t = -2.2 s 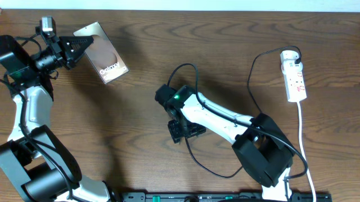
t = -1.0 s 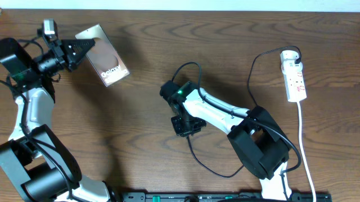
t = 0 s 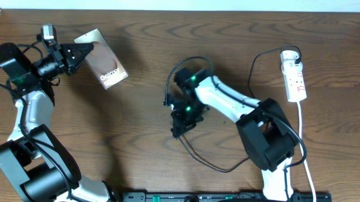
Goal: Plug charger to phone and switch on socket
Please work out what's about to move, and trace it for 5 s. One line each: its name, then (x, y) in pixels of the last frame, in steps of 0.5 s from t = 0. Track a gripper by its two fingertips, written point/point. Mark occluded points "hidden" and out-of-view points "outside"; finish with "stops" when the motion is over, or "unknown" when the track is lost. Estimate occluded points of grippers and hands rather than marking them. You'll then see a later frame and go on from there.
Galaxy smartphone: (101, 59) (103, 59) (106, 59) (107, 59) (111, 58) (115, 57) (114, 55) (114, 55) (116, 55) (118, 55) (119, 55)
black charger cable: (240, 114) (231, 109) (223, 103) (219, 99) (219, 99) (219, 98) (220, 98) (220, 96) stops
robot's left gripper: (92, 46)/(92, 46) (92, 46)/(92, 46) (98, 46)/(98, 45) (99, 46)/(99, 45) (101, 45)/(100, 45) (106, 43)/(106, 42) (105, 41)/(105, 41) (105, 41)/(105, 41) (106, 41)/(106, 41) (110, 41)/(110, 41) (112, 41)/(112, 41)
robot's right gripper: (175, 136)/(175, 136) (164, 127)/(164, 127) (148, 108)/(148, 108) (140, 105)/(140, 105) (139, 103)/(139, 103) (140, 101)/(140, 101) (144, 98)/(144, 98) (142, 93)/(142, 93) stops

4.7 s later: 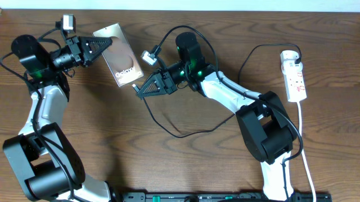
Galaxy smartphone: (118, 55) (120, 55) (120, 54) (121, 51) (120, 47) stops
robot's left gripper: (111, 41)/(111, 41) (112, 41)/(112, 41) (112, 40)/(112, 40) (113, 38)/(113, 38) (111, 33)/(111, 33) stops
robot's right gripper: (139, 94)/(139, 94) (141, 92)/(141, 92) (140, 91)/(140, 91) (140, 89)/(140, 89) (146, 82)/(146, 82) (146, 81)/(146, 81) (144, 82)/(144, 82) stops

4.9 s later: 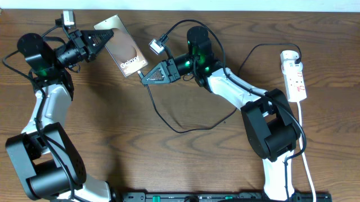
robot's left gripper: (112, 33)/(112, 32) (113, 33)/(113, 32) (114, 33)/(114, 32) (114, 32)/(114, 32) (114, 32)/(114, 32) (113, 32)/(113, 31) (113, 32)/(113, 31) (114, 31)/(114, 31) (115, 31)/(115, 31) (117, 33)/(117, 33) (119, 35)/(119, 35)

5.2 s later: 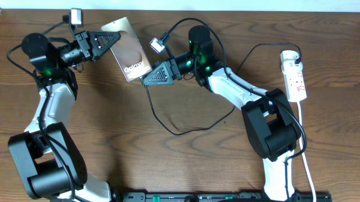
Galaxy smartphone: (127, 49) (113, 55) (114, 66) (115, 72) (116, 81) (117, 94) (122, 106) (124, 109) (127, 108) stops
black charger cable: (219, 93) (216, 94) (217, 98) (218, 100) (219, 103) (222, 105) (225, 108) (226, 109) stops
robot's left gripper: (119, 35)/(119, 35) (103, 46)/(103, 45) (105, 54)/(105, 53) (105, 55)/(105, 55) (105, 78)/(105, 77) (106, 92)/(106, 91) (112, 101)/(112, 100) (112, 102)/(113, 102) (112, 106)/(114, 102) (112, 106)/(114, 100) (98, 70)/(108, 60)
robot's right gripper: (145, 82)/(143, 79) (172, 56)/(171, 55) (171, 59)/(178, 61) (181, 65)/(199, 66) (197, 63)/(220, 63) (194, 64)/(218, 63) (194, 64)/(218, 63) (194, 65)/(218, 63) (193, 66)/(217, 64) (193, 66)/(216, 64) (201, 46)/(228, 42)

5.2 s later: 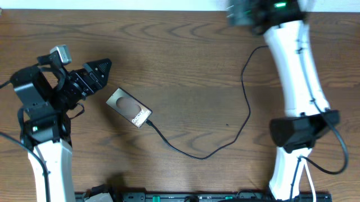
robot's left gripper: (94, 67)/(110, 60) (86, 71)/(104, 62) (87, 74)/(105, 64) (87, 74)/(105, 65) stops
robot's right gripper: (236, 12)/(269, 11) (299, 41)/(325, 47) (281, 61)/(303, 67) (278, 66)/(300, 72) (278, 65)/(300, 71) (278, 65)/(300, 72) (276, 65)/(299, 72) (275, 65)/(298, 72) (275, 65)/(297, 72) (274, 65)/(297, 73) (277, 66)/(298, 76)

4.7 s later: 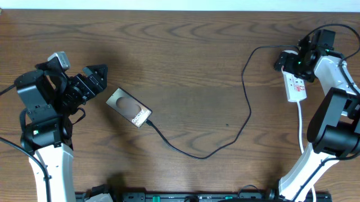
robot's left gripper: (89, 76)/(106, 66) (89, 76)/(106, 66) (89, 77)/(107, 67) (90, 78)/(107, 68) (89, 77)/(106, 67) (89, 77)/(106, 67) (89, 77)/(106, 67) (89, 77)/(107, 67) (91, 88)/(115, 80) (97, 104)/(126, 108) (103, 113)/(130, 117)
robot's right gripper: (275, 65)/(297, 73) (297, 58)/(319, 70) (315, 57)/(315, 57) (301, 50)/(301, 50) (283, 47)/(288, 48) (271, 44)/(295, 51) stops

